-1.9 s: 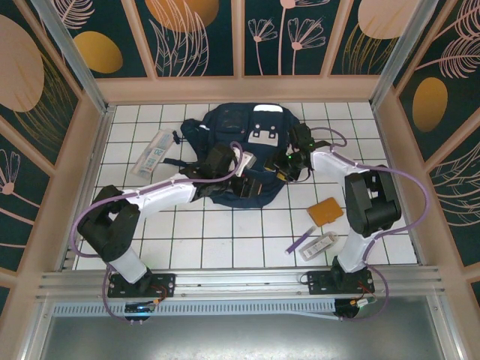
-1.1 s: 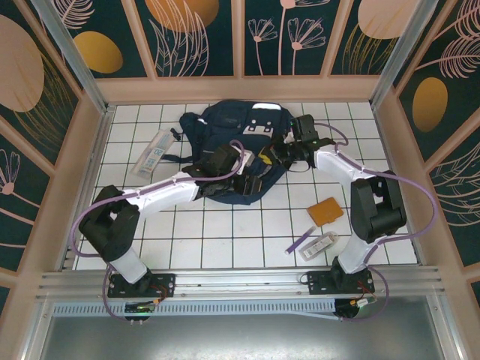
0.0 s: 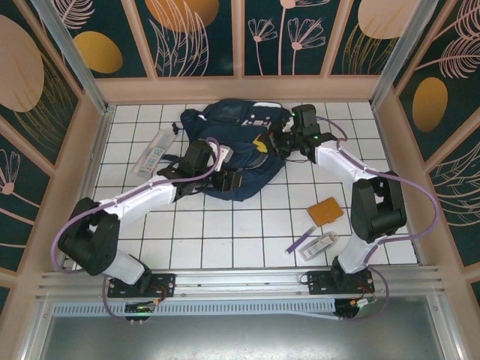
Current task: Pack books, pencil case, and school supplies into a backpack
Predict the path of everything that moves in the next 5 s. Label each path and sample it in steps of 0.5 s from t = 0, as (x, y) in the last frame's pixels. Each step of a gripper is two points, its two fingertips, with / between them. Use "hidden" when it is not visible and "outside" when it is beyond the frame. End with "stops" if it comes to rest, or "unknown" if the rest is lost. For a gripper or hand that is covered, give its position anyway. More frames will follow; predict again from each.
navy blue backpack: (235, 146) (235, 146) (235, 146) (234, 145) (234, 145) (233, 144) (241, 149) (248, 154) (250, 155) (256, 154) (261, 153)
left gripper: (241, 178)/(239, 184) (241, 176)/(239, 182) (244, 182)/(241, 187) (241, 178)/(238, 183) (238, 173)/(236, 178) (235, 169)/(233, 174) (234, 175)/(231, 181) (245, 179)/(242, 185) (257, 178)/(254, 184) (232, 170)/(230, 176) (228, 169)/(225, 174)
right gripper: (254, 141)/(259, 148) (251, 139)/(257, 146) (250, 139)/(255, 146) (249, 139)/(254, 145) (249, 138)/(254, 144) (248, 137)/(253, 143) (266, 143)/(272, 150) (280, 149)/(288, 161) (275, 157)/(282, 168) (280, 155)/(286, 161) (288, 144)/(293, 150)

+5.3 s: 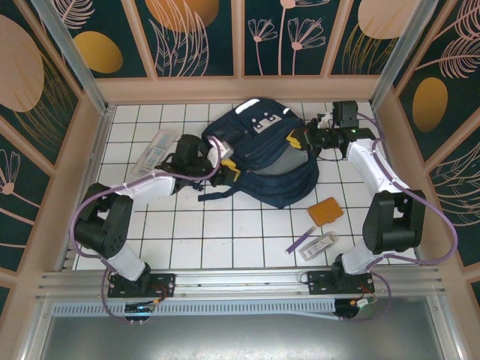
clear plastic pencil case: (154, 153) (154, 153) (154, 153) (154, 153) (154, 153) (154, 153) (154, 153) (173, 170) (186, 182) (187, 185) (189, 198)
left gripper: (239, 172)/(236, 178) (250, 176)/(247, 182) (251, 174)/(248, 180) (243, 167)/(241, 173) (224, 153)/(223, 160) (202, 141)/(201, 152) (176, 141)/(177, 151) (185, 157)/(190, 168) (186, 169)/(192, 179) (176, 177)/(180, 185) (174, 193)/(180, 205)
right gripper: (287, 137)/(293, 143) (287, 137)/(292, 142) (286, 137)/(291, 142) (287, 137)/(292, 143) (289, 138)/(295, 144) (289, 140)/(294, 146) (293, 155)/(304, 167) (269, 144)/(280, 157) (230, 143)/(238, 152) (203, 162)/(208, 169) (204, 195)/(209, 204)

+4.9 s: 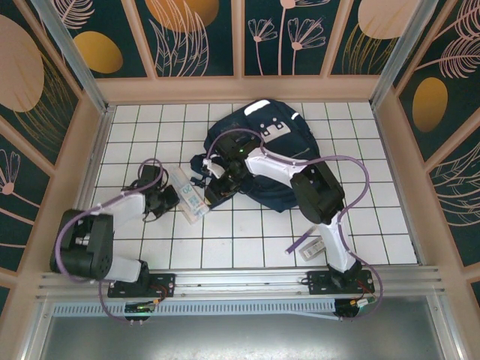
navy blue backpack: (263, 155) (263, 155) (263, 155) (263, 155) (261, 151) (260, 146) (259, 143) (258, 143) (257, 142) (265, 155) (270, 164)
clear plastic pencil case: (187, 195) (195, 212) (200, 216) (210, 194) (260, 177) (311, 160) (343, 152) (348, 152) (345, 150) (314, 154) (277, 158)
left gripper: (173, 190)/(179, 201) (176, 205)/(184, 220) (181, 209)/(190, 224) (186, 171)/(188, 179) (224, 166)/(224, 173) (262, 162)/(259, 167) (289, 155)/(284, 159) (290, 157)/(285, 161) (284, 157)/(278, 162) (286, 139)/(281, 144) (289, 133)/(284, 140)
right gripper: (205, 193)/(211, 203) (197, 201)/(202, 209) (198, 202)/(203, 209) (212, 180)/(217, 187) (263, 169)/(268, 175) (314, 158)/(318, 163) (347, 153)/(349, 157) (350, 154)/(353, 158) (348, 153)/(351, 157) (322, 155)/(326, 160) (298, 160)/(302, 166)

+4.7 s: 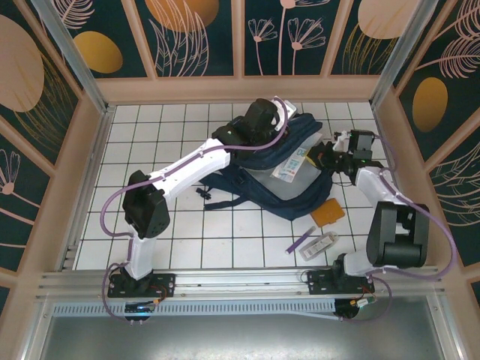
navy blue backpack: (270, 164) (269, 164) (268, 162) (265, 160) (229, 154) (224, 152) stops
clear plastic pencil case: (297, 156) (264, 159) hidden hidden hidden hidden hidden hidden hidden hidden hidden
small orange notebook: (327, 212) (328, 213) (328, 213) (328, 213) (328, 213) (312, 204) (301, 196) (299, 194) (298, 193) (301, 185) (310, 168)
left gripper: (288, 133)/(283, 139) (289, 133)/(285, 141) (275, 129)/(270, 136) (255, 128)/(251, 135) (233, 131)/(229, 137) (283, 161)/(277, 170) (294, 172)/(288, 182) (299, 181)/(292, 190) (301, 182)/(294, 190) (296, 179)/(289, 187) (282, 176)/(275, 183)
right gripper: (307, 156)/(311, 161) (292, 162)/(295, 169) (289, 148)/(294, 163) (296, 140)/(302, 160) (330, 182)/(341, 202) (314, 193)/(322, 208) (311, 183)/(321, 198) (306, 187)/(316, 199) (304, 191)/(312, 200) (307, 186)/(313, 194) (315, 171)/(321, 177)

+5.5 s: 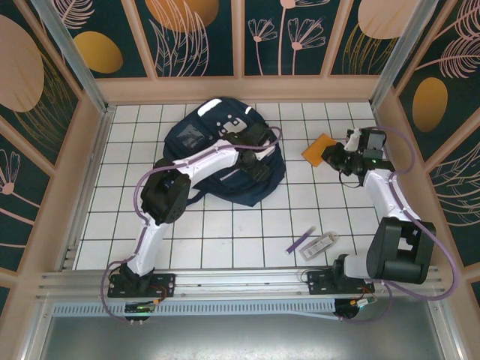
navy blue backpack: (224, 151) (226, 150) (232, 150) (249, 155) (250, 156) (252, 157) (252, 155) (243, 150) (235, 149) (234, 151) (233, 153)
small orange notebook: (319, 150) (296, 154) (277, 157) hidden hidden hidden hidden hidden hidden hidden hidden
left gripper: (268, 172)/(261, 179) (262, 147)/(256, 153) (257, 127)/(253, 133) (260, 129)/(256, 135) (264, 131)/(259, 140) (268, 133)/(262, 146) (243, 140)/(235, 154) (237, 175)/(231, 186) (238, 192)/(232, 200) (234, 188)/(228, 195) (230, 185)/(225, 191)
right gripper: (323, 155)/(328, 160) (301, 157)/(305, 163) (277, 156)/(280, 163) (257, 149)/(261, 156) (281, 145)/(287, 157) (305, 141)/(313, 159) (299, 154)/(306, 166) (273, 146)/(277, 153) (266, 141)/(269, 148) (265, 150)/(267, 157) (264, 158)/(264, 166)

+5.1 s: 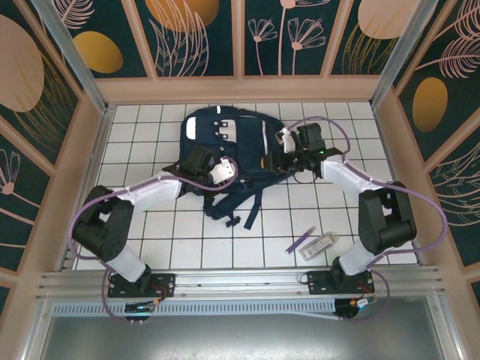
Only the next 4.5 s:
navy blue backpack: (233, 154) (234, 155) (235, 155) (235, 149) (234, 146) (228, 145) (224, 141) (225, 141) (220, 141) (215, 142)
left gripper: (229, 184)/(224, 190) (230, 185)/(226, 191) (229, 188)/(225, 194) (209, 182)/(205, 188) (191, 160)/(189, 169) (190, 147)/(187, 160) (205, 167)/(196, 180) (198, 163)/(188, 177) (180, 158)/(170, 172) (162, 152)/(152, 166)
right gripper: (263, 160)/(264, 167) (248, 173)/(250, 181) (241, 182)/(245, 190) (261, 173)/(263, 181) (262, 171)/(265, 180) (238, 174)/(242, 183) (227, 173)/(233, 182) (228, 174)/(233, 184) (219, 172)/(226, 182) (211, 169)/(219, 179)

